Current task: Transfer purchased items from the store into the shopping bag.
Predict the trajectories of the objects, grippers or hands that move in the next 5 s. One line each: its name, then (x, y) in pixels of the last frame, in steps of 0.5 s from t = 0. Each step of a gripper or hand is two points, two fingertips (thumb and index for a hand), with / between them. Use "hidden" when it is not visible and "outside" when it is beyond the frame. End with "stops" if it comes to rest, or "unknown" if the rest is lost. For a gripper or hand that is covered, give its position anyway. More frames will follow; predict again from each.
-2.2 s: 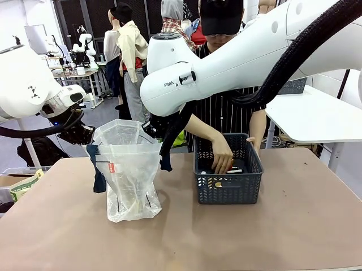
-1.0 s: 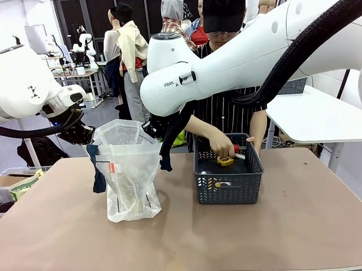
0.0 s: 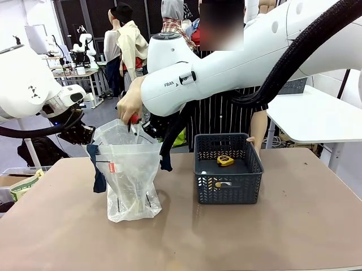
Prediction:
red-handled screwdriver: (134, 120) (137, 157) (139, 178) (140, 181) stops
yellow tape measure: (225, 161) (225, 161) (225, 161) (225, 161) (224, 161) (224, 161) hidden hidden hidden (223, 166) (213, 142)
small brush with yellowish handle: (219, 184) (219, 184) (219, 184) (219, 184) (219, 184) (219, 184) (219, 183) (218, 181) (221, 177) (226, 171) (218, 145)
white and blue glue stick: (202, 178) (202, 178) (202, 178) (202, 178) (202, 178) (202, 178) (203, 179) (203, 180) (204, 180) (206, 178) (202, 155)
hand on the left: (135, 116)/(127, 124) (136, 150)/(128, 156) (139, 123)/(133, 127) (199, 132)/(199, 137) (219, 146)/(219, 152) (227, 159)/(223, 165) (226, 166)/(223, 173) (223, 172)/(221, 179) (223, 170)/(221, 179) (226, 163)/(222, 174) (218, 142)/(216, 151)

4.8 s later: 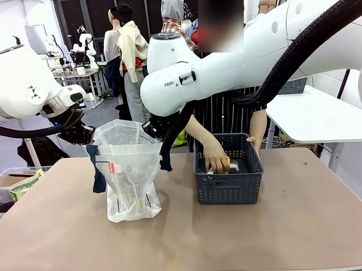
translucent shopping bag with blue handles: (130, 171) (130, 171) (130, 171) (130, 171) (130, 171) (129, 172) (127, 177) (128, 178) (128, 180) (129, 183) (129, 184)
dark gray plastic basket: (228, 169) (228, 169) (228, 169) (228, 169) (228, 169) (228, 169) (226, 165) (249, 138) (283, 119) (301, 104) (313, 101)
yellow tape measure: (223, 162) (197, 113) hidden (135, 142) (135, 173) (134, 174) hidden hidden hidden hidden hidden
small brush with yellowish handle: (227, 166) (204, 115) hidden hidden hidden hidden hidden hidden hidden hidden hidden
white and blue glue stick: (210, 175) (189, 125) (126, 116) hidden hidden hidden hidden hidden hidden hidden hidden
hand on the left: (227, 161)/(226, 171) (204, 113)/(201, 121) (142, 115)/(135, 117) (143, 143)/(131, 151) (141, 112)/(125, 124) (189, 133)/(189, 152) (198, 130)/(193, 149) (212, 110)/(212, 119) (252, 106)/(255, 115) (284, 94)/(288, 102) (302, 92)/(309, 99)
hand on the right: (247, 139)/(258, 156) (247, 139)/(258, 156) (247, 139)/(258, 156) (247, 139)/(258, 156) (247, 139)/(258, 156) (247, 139)/(257, 155) (242, 128)/(251, 142) (244, 107)/(255, 107) (261, 98)/(268, 97) outside outside
robot's left gripper: (91, 151)/(91, 151) (91, 151)/(91, 151) (91, 151)/(91, 151) (91, 151)/(91, 151) (91, 151)/(91, 151) (96, 150)/(96, 150) (108, 152)/(108, 152) (118, 150)/(116, 151) (124, 150)/(117, 154) (126, 147)/(121, 151) (126, 146)/(120, 153)
robot's right gripper: (161, 144)/(161, 144) (161, 144)/(161, 144) (161, 144)/(161, 144) (161, 144)/(161, 144) (161, 144)/(161, 144) (160, 144)/(159, 144) (143, 140)/(142, 140) (142, 143)/(142, 143) (139, 141)/(138, 141) (131, 145)/(131, 145) (130, 144)/(129, 144)

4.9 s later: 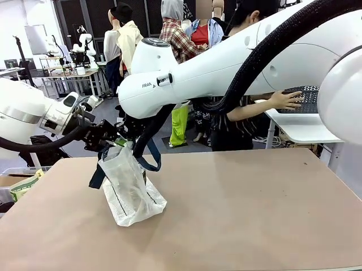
dark gray plastic basket: (311, 100) (319, 103) (324, 108) stops
hand on the left: (301, 92)/(305, 99) (304, 94)/(322, 98) (309, 97)/(324, 103) (308, 103)/(322, 110) stops
hand on the right: outside (285, 90)/(293, 91) (291, 89)/(296, 97) (291, 94)/(297, 102) (292, 94)/(297, 102) (292, 94)/(297, 102) (292, 94)/(297, 102) outside outside outside outside
robot's left gripper: (127, 145)/(121, 151) (124, 141)/(114, 154) (124, 137)/(115, 154) (124, 134)/(114, 152) (126, 132)/(115, 150) (131, 130)/(121, 148) (133, 131)/(123, 149) (137, 132)/(125, 148) (138, 139)/(124, 154) (136, 145)/(128, 152) (133, 149)/(132, 150)
robot's right gripper: (130, 144)/(130, 144) (128, 142)/(127, 142) (127, 141)/(126, 141) (126, 142)/(125, 142) (124, 142)/(124, 142) (123, 146)/(122, 146) (120, 148)/(119, 148) stops

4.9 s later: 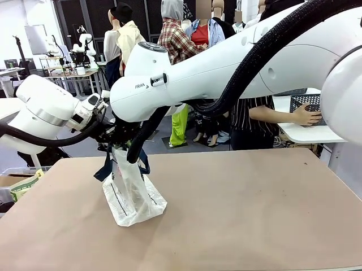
translucent shopping bag with blue handles: (131, 186) (131, 185) (131, 184) (131, 184) (131, 184) (131, 185) (130, 185) (109, 172) (71, 165) (39, 172) (38, 187)
hand on the left: (309, 103)/(321, 112) (309, 103)/(321, 112) (309, 103)/(321, 112) (309, 103)/(321, 112) (309, 103)/(321, 112) (309, 103)/(321, 112) (308, 103)/(320, 112) (308, 103)/(320, 112) (308, 103)/(320, 112) (305, 111)/(312, 116) (299, 114)/(305, 118)
hand on the right: outside outside (284, 104)/(286, 90) (283, 104)/(287, 90) (286, 100)/(291, 90) (292, 95)/(297, 91) (294, 94)/(298, 91) (294, 94)/(298, 91) (294, 93)/(298, 90) (280, 103)/(284, 100) (279, 111)/(284, 107)
robot's left gripper: (134, 148)/(131, 150) (133, 149)/(132, 150) (133, 150)/(132, 151) (133, 150)/(131, 151) (130, 150)/(128, 152) (131, 152)/(129, 153) (127, 155)/(125, 155) (108, 137)/(106, 138) (73, 127)/(71, 128) (37, 130)/(34, 131) (28, 140)/(23, 140)
robot's right gripper: (118, 150)/(117, 150) (118, 148)/(117, 149) (127, 132)/(113, 134) (175, 110)/(148, 112) (285, 110)/(253, 109) (360, 145)/(323, 137) (352, 156)/(317, 145) (355, 155)/(320, 144) stops

